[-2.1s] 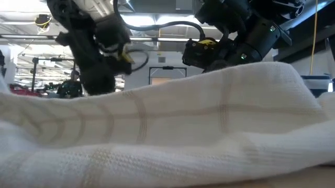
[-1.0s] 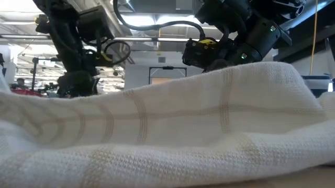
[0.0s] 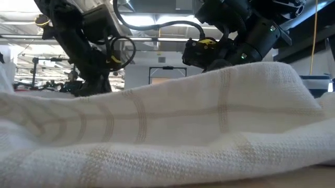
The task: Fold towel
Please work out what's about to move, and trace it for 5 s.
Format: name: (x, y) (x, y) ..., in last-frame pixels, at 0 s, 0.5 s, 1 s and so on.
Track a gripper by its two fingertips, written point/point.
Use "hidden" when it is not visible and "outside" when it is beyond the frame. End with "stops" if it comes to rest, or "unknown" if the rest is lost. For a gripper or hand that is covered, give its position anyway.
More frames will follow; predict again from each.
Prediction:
robot's left gripper: (112, 95)/(112, 97) (95, 98)/(94, 101) (104, 79)/(104, 84) (82, 119)/(84, 119) (74, 102)/(72, 98) (81, 96)/(84, 99) (79, 108)/(83, 109) (98, 114)/(99, 113) (103, 90)/(105, 92) (94, 100)/(97, 101) (81, 114)/(85, 116)

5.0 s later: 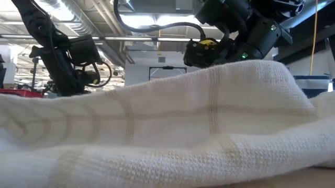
white towel with tan plaid stripes: (169, 129) (169, 132) (169, 132) (169, 132) (169, 132) (169, 132) (169, 132) (168, 131) (167, 129) (167, 93) (167, 65)
robot's left gripper: (81, 114)/(85, 116) (105, 90)/(108, 90) (81, 44)/(72, 32) (7, 73)/outside (30, 97)/(8, 98) (17, 91)/(15, 91) (10, 93)/(9, 93) (8, 93)/(7, 93) (8, 92)/(7, 92) outside outside
robot's right gripper: (191, 130)/(192, 127) (188, 97)/(188, 97) (222, 76)/(209, 86) (285, 71)/(258, 82) (314, 66)/(278, 80) outside outside/(331, 86) outside (334, 97)/(333, 99) outside outside

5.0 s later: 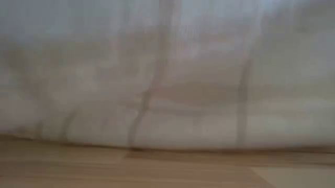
white towel with tan plaid stripes: (167, 65) (167, 60) (167, 84) (167, 94) (150, 103) (156, 109) (163, 119) (157, 116) (151, 115) (148, 114) (145, 114)
robot's left gripper: outside outside outside outside (44, 29)/(44, 29) (59, 65)/(59, 65) (65, 101)/(65, 101) (74, 80)/(74, 80) (83, 87)/(83, 87) (81, 85)/(81, 85) (87, 89)/(87, 89)
robot's right gripper: outside outside outside outside (243, 56)/(243, 56) (227, 80)/(227, 80) (232, 100)/(232, 100) (223, 91)/(223, 91) (220, 95)/(220, 95) (219, 91)/(219, 91) (218, 96)/(218, 96)

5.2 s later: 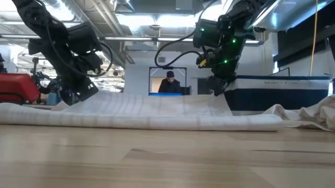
white towel with tan plaid stripes: (143, 114) (139, 117) (138, 120) (150, 128) (165, 138) stops
robot's left gripper: (87, 91)/(88, 92) (87, 93)/(93, 98) (68, 111)/(69, 110) (17, 124)/(14, 119) outside (71, 79)/(70, 78) (62, 105)/(65, 106) (60, 112)/(62, 110) (58, 116)/(60, 115) (55, 119)/(55, 119) (56, 119)/(56, 119)
robot's right gripper: (218, 96)/(218, 96) (215, 92)/(219, 86) (200, 100)/(200, 101) (239, 129)/(224, 127) (272, 78)/(241, 87) (223, 82)/(216, 83) (217, 109)/(215, 108) (215, 108)/(210, 107) (217, 109)/(212, 107) (218, 111)/(213, 112) (217, 119)/(214, 119)

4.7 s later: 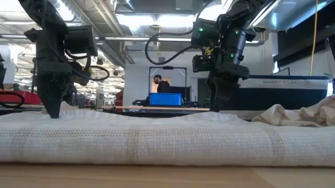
white towel with tan plaid stripes: (166, 138) (166, 138) (166, 138) (166, 134) (166, 134) (167, 135) (167, 135) (167, 134) (166, 130) (162, 121) (163, 120)
robot's left gripper: (55, 119)/(55, 119) (56, 119)/(56, 119) (61, 117)/(61, 117) (61, 100)/(61, 100) (68, 104)/(69, 104) (71, 103)/(73, 103) (65, 111)/(66, 111) (63, 117)/(63, 118) (64, 97)/(64, 97) (42, 87)/(42, 87) (84, 75)/(84, 75)
robot's right gripper: (217, 112)/(213, 112) (222, 117)/(219, 117) (223, 116)/(223, 116) (221, 95)/(221, 95) (220, 95)/(220, 95) (218, 97)/(218, 97) (216, 97)/(215, 97) (214, 96)/(213, 96) (221, 85)/(221, 85) (251, 77)/(250, 77) (227, 76)/(227, 76)

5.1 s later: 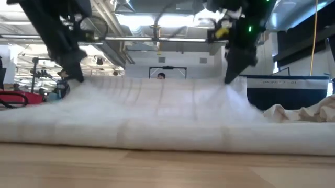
white towel with tan plaid stripes: (163, 120) (165, 124) (165, 127) stops
robot's left gripper: (82, 80)/(82, 80) (82, 96)/(82, 97) (78, 94)/(81, 96) (39, 113)/(39, 111) outside (34, 88)/(26, 82) (58, 96)/(51, 93) (49, 116)/(34, 118) (41, 127)/(25, 131) (41, 127)/(26, 131) (38, 127)/(26, 131)
robot's right gripper: (227, 82)/(227, 81) (227, 101)/(227, 100) (229, 100)/(229, 95) (219, 97)/(214, 99) (255, 134)/(248, 130) (218, 93)/(211, 94) (207, 102)/(203, 100) (223, 113)/(216, 111) (243, 116)/(233, 114) (253, 126)/(243, 125) (262, 139)/(252, 136)

